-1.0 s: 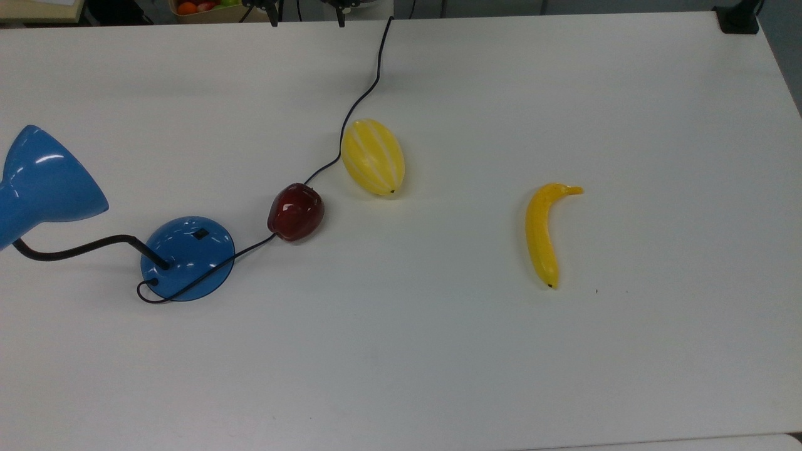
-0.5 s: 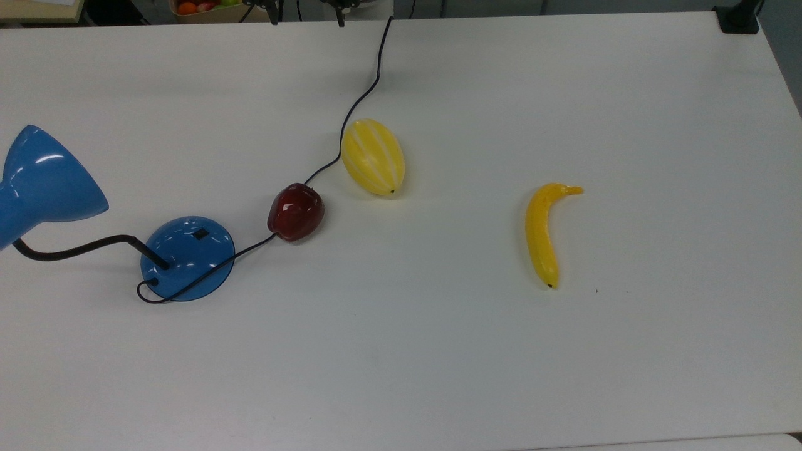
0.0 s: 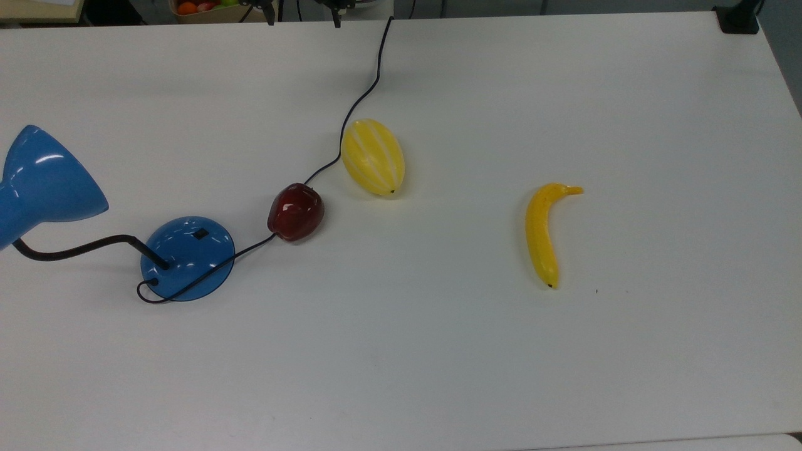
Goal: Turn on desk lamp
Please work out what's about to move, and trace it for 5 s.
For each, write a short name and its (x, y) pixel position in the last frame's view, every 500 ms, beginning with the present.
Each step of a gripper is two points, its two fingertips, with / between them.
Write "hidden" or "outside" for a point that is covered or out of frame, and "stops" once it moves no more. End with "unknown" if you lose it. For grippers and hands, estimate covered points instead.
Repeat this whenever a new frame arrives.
gripper: (275, 20)/(335, 22) (292, 35)/(317, 36) (254, 83)/(255, 83) (202, 148)/(202, 148) (197, 165)/(198, 165) (186, 183)/(186, 184) (179, 209)/(180, 209) (183, 220)/(184, 221) (186, 228)/(187, 228) (196, 231)/(196, 232) (198, 233)/(199, 233)

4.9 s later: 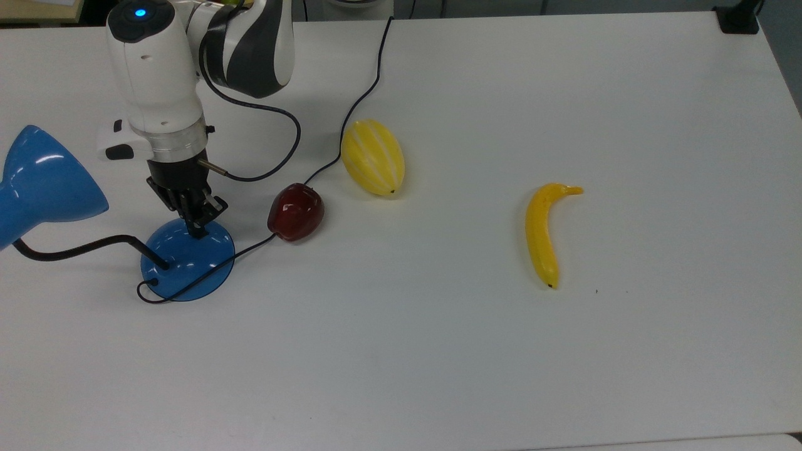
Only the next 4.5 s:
gripper: (198, 233)/(199, 233) (198, 233)/(199, 233) (197, 236)/(197, 236) (196, 237)/(197, 237) (192, 237)/(192, 237) (193, 218)/(194, 218) (238, 175)/(239, 175) (274, 112)/(299, 117) (285, 77)/(343, 84) (287, 68)/(347, 73)

